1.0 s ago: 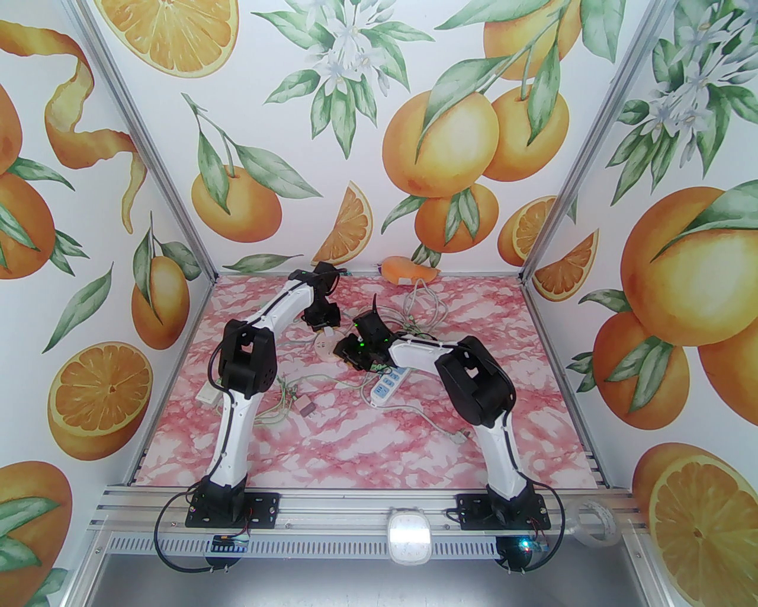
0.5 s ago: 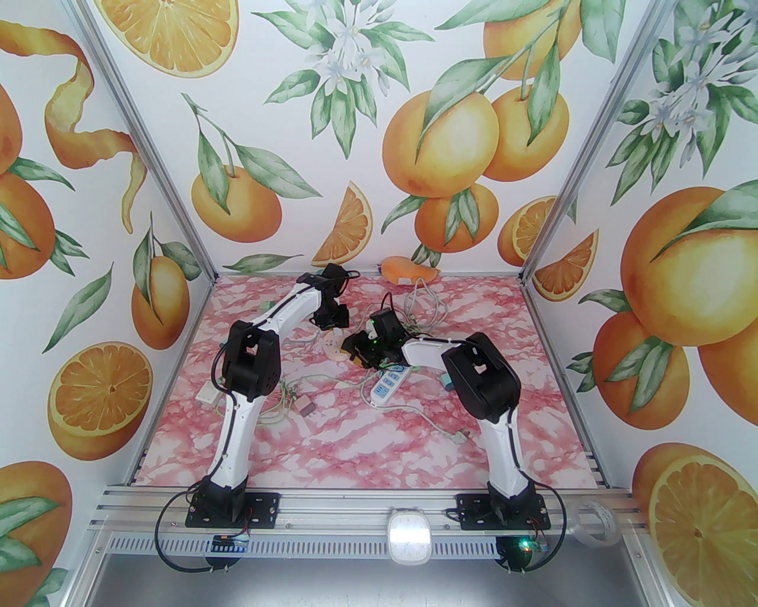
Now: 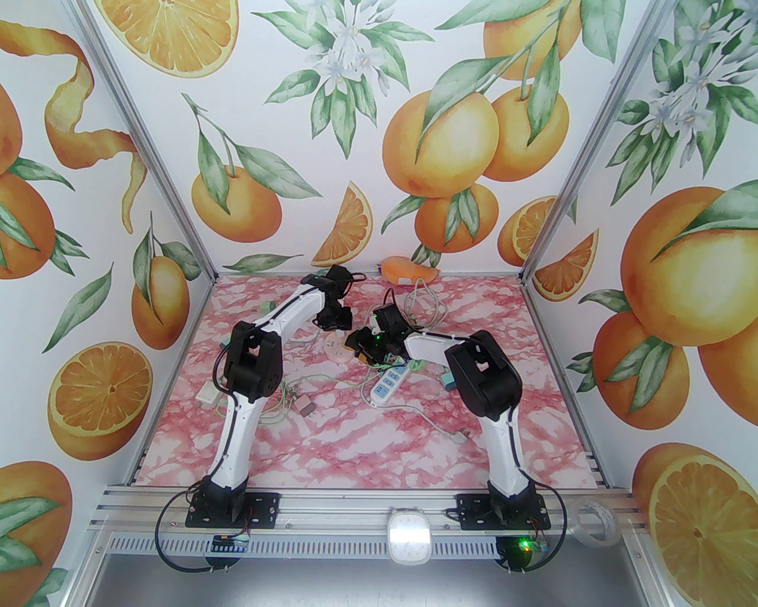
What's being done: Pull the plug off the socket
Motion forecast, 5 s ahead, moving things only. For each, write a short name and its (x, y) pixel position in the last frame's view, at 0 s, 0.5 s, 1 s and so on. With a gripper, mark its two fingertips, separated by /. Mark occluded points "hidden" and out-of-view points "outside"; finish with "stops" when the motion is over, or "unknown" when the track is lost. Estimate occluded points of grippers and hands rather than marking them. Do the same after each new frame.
white plug adapter: (339, 337) (339, 337) (338, 338) (336, 338) hidden hidden (308, 313) stops
left gripper: (333, 337)/(342, 334) (333, 337)/(342, 335) (333, 337)/(343, 338) (332, 337)/(342, 338) (313, 325)/(323, 324) (293, 315)/(303, 312) (282, 314)/(291, 307) (282, 306)/(290, 299) (264, 291)/(273, 287) (239, 306)/(250, 304) (229, 314)/(241, 313)
right gripper: (351, 353)/(354, 343) (349, 353)/(353, 343) (349, 353)/(353, 343) (349, 353)/(353, 343) (348, 353)/(352, 342) (350, 340)/(354, 330) (363, 291)/(368, 282) (370, 288)/(376, 280) (400, 288)/(407, 281) (445, 309)/(456, 306) (477, 321)/(490, 321)

